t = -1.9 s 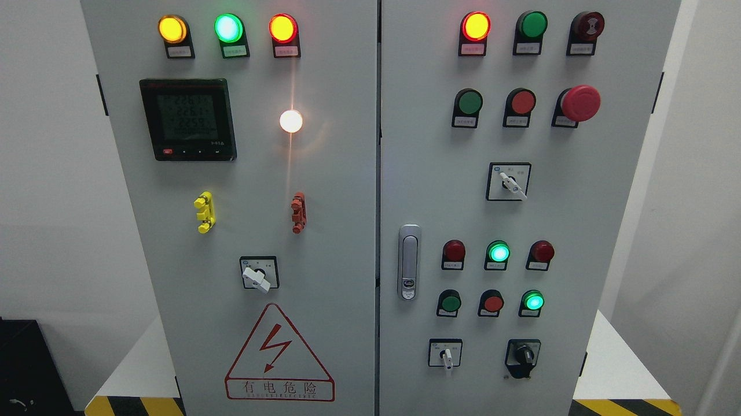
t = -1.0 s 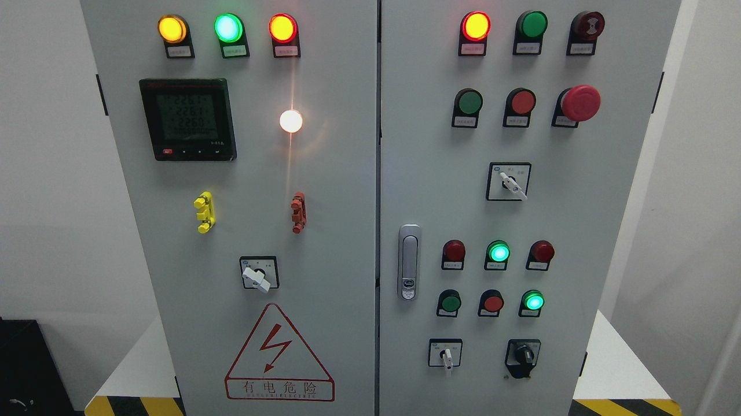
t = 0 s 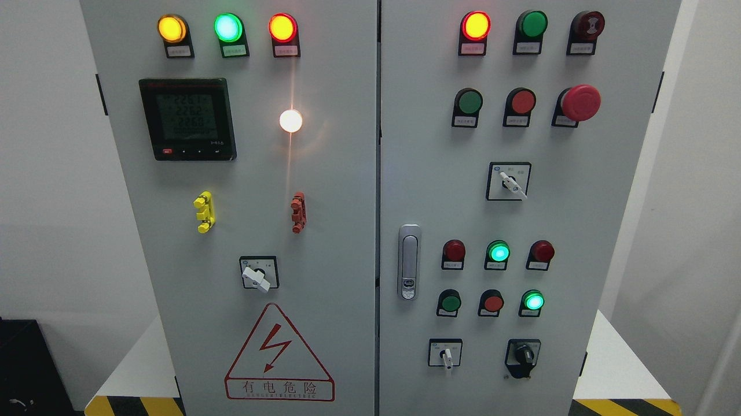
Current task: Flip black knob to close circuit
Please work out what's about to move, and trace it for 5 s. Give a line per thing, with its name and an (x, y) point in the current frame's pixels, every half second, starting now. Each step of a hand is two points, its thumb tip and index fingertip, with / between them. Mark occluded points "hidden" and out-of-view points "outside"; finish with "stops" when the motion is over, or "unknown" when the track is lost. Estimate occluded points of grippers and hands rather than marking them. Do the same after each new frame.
grey robot hand: outside outside outside outside (505, 410)/(553, 401) (505, 395)/(554, 385) (507, 379)/(555, 368) (511, 370)/(557, 360) stops

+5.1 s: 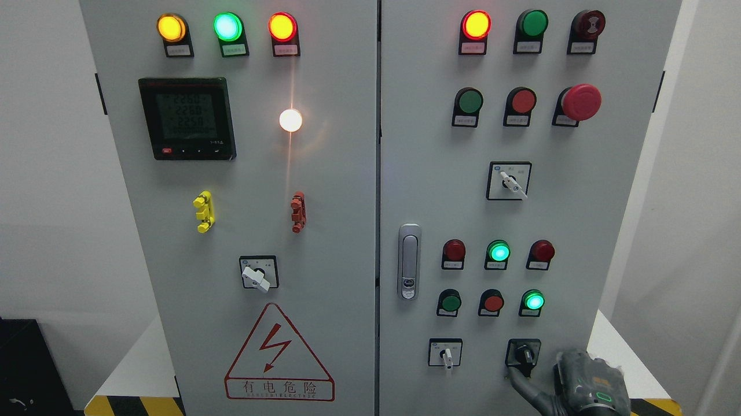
grey robot hand: (512, 369)/(559, 357) (513, 369)/(561, 356) (513, 369)/(562, 357) (514, 369)/(564, 358) (516, 370)/(567, 360) (519, 371)/(570, 360) (522, 372)/(572, 359) stops

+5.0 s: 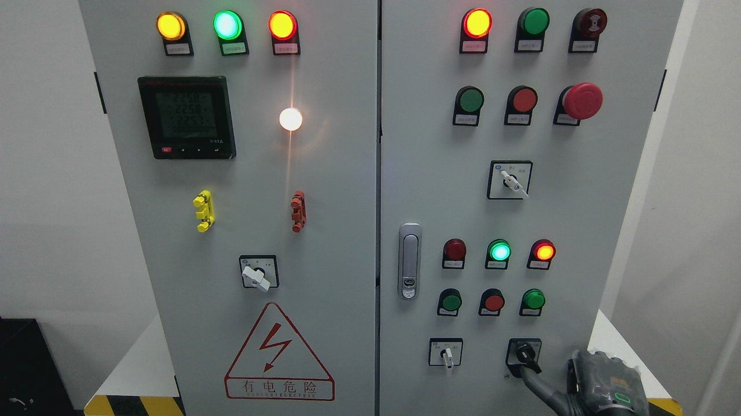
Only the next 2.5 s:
grey robot hand: (524, 371)/(575, 357) (519, 370)/(569, 358) (513, 370)/(562, 362) (510, 385)/(557, 381) (521, 415)/(564, 410) (542, 411)/(586, 415)

